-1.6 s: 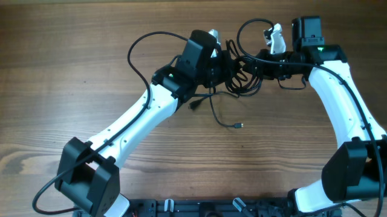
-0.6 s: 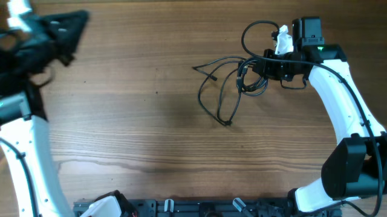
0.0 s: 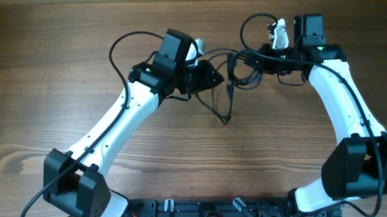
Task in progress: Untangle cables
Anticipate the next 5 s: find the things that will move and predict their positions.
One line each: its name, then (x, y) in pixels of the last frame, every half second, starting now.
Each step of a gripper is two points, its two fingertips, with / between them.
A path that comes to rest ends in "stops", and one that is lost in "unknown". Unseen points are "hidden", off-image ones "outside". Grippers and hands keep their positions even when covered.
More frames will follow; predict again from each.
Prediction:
black cable: (235, 76) (234, 74) (233, 72) (219, 63) (209, 41) (209, 33) (210, 42) (204, 52) (249, 75) (241, 84) (241, 84)
black cable: (231, 78) (228, 78) (226, 77) (212, 71) (203, 51) (203, 43) (207, 49) (208, 58) (247, 81) (239, 90) (239, 90)
black cable: (230, 84) (230, 88) (231, 92) (222, 90) (217, 77) (217, 72) (221, 73) (226, 75) (243, 87) (238, 93) (238, 93)
robot's left gripper: (214, 81)/(221, 79) (217, 64)/(227, 61) (227, 59)/(229, 59) (209, 60)/(209, 60) (194, 35)/(194, 35) (196, 33)/(196, 32) (184, 49)/(185, 49) (170, 49)/(170, 49) (120, 54)/(140, 48) (140, 59)/(159, 53) (194, 74)/(211, 71)
robot's right gripper: (246, 61)/(247, 62) (236, 57)/(237, 58) (236, 59)/(237, 59) (243, 47)/(257, 57) (234, 52)/(240, 53) (215, 40)/(221, 41) (250, 53)/(250, 53) (253, 22)/(254, 22) (257, 36)/(257, 36) (266, 26)/(289, 34) (269, 41)/(294, 49)

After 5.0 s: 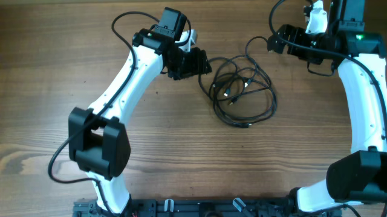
black cable: (241, 84) (241, 84) (240, 85) (239, 89) (238, 87) (238, 87) (275, 79) (320, 68) (359, 63) (372, 80) (373, 82)
robot's left gripper: (194, 74)/(211, 71) (184, 81)/(198, 74) (148, 81)/(162, 70) (148, 81)/(162, 71) (144, 77)/(156, 69) (86, 54)/(108, 32) (86, 56)/(108, 35) (86, 58)/(108, 37) (91, 58)/(113, 38) (91, 58)/(114, 38) (88, 59)/(113, 38)
robot's right gripper: (269, 41)/(294, 49) (257, 50)/(282, 51) (234, 109)/(245, 91) (240, 40)/(240, 40) (233, 43)/(244, 41) (195, 88)/(203, 82) (219, 24)/(219, 23) (225, 12)/(225, 12) outside (374, 24)/outside (243, 61)/(267, 59)

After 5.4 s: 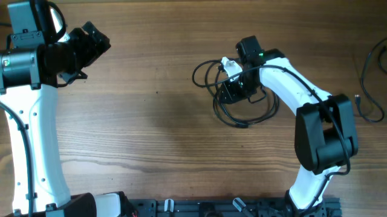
black cable: (242, 92) (242, 92) (242, 92) (235, 70) (231, 58) (227, 62) (224, 78) (231, 71) (234, 71) (243, 78) (255, 89)
black cable: (238, 93) (238, 93) (238, 93) (228, 83) (223, 75) (219, 75) (220, 79) (229, 76) (234, 73) (240, 77) (239, 88)
robot's right gripper: (221, 100)/(228, 98) (222, 103)/(225, 102) (224, 106)/(224, 106) (227, 26)/(227, 26) outside (224, 20)/(224, 20) (213, 41)/(213, 41) (217, 20)/(217, 20) (217, 30)/(217, 30) (260, 35)/(260, 35) (249, 75)/(249, 75)

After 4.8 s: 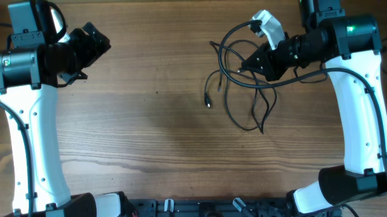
black cable: (254, 89) (257, 87) (259, 86) (264, 85) (279, 90) (290, 96) (294, 100) (284, 102) (265, 104) (257, 105) (239, 109)
black cable: (238, 88) (239, 88) (240, 88) (241, 88) (241, 88) (241, 88) (241, 88) (222, 79) (182, 63) (163, 57) (164, 58)
robot's left gripper: (83, 63)/(107, 40) (83, 63)/(108, 41) (83, 63)/(108, 41) (90, 63)/(115, 44) (153, 80)/(176, 69) (199, 85)/(218, 80) (220, 91)/(234, 89) (217, 93)/(217, 93) (152, 4)/(153, 4) outside outside
robot's right gripper: (244, 65)/(244, 65) (287, 77)/(287, 77) (282, 54)/(282, 54) (268, 59)/(268, 59) (249, 63)/(271, 64) (285, 49)/(313, 59) (285, 49)/(313, 59) (285, 50)/(313, 60) (262, 63)/(285, 62) (212, 110)/(228, 105) (217, 119)/(217, 119)

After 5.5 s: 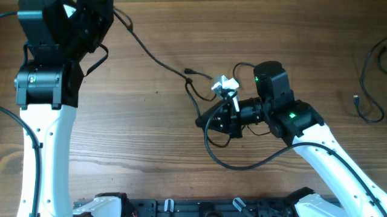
black cable: (373, 83) (373, 83) (373, 83) (373, 83) (373, 83) (373, 83) (373, 83) (373, 83) (373, 83) (372, 83) (365, 82)
black cable: (221, 113) (244, 78) (343, 47) (336, 54) (329, 61) (325, 64) stops
black cable: (164, 60) (161, 94) (163, 95) (166, 96) (168, 96) (175, 91) (201, 66) (244, 45) (342, 51) (359, 81) (342, 64)
robot's left gripper: (109, 1)/(109, 1) (97, 31)/(97, 31) (105, 34)/(106, 34) (133, 34)/(133, 34) (93, 58)/(114, 33) (66, 67)/(82, 38) (67, 69)/(83, 40) (93, 64)/(113, 38) (106, 55)/(128, 31) stops
robot's right gripper: (197, 123)/(197, 122) (244, 59)/(244, 58) outside (345, 20)/(366, 36) (222, 45)/(244, 40) (152, 74)/(166, 78) (149, 83)/(150, 83) outside outside outside (329, 20)/(358, 33)

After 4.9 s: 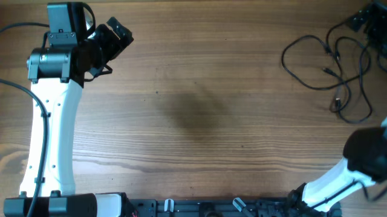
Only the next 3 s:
robot's left gripper: (107, 57)/(130, 33) (107, 57)/(130, 33) (107, 57)/(130, 34) (107, 57)/(130, 34) (93, 61)/(119, 38) (97, 103)/(132, 105) (110, 114)/(142, 117)
robot's right gripper: (345, 20)/(369, 39) (301, 46)/(337, 45) (269, 109)/(306, 93) (260, 120)/(292, 107) stops

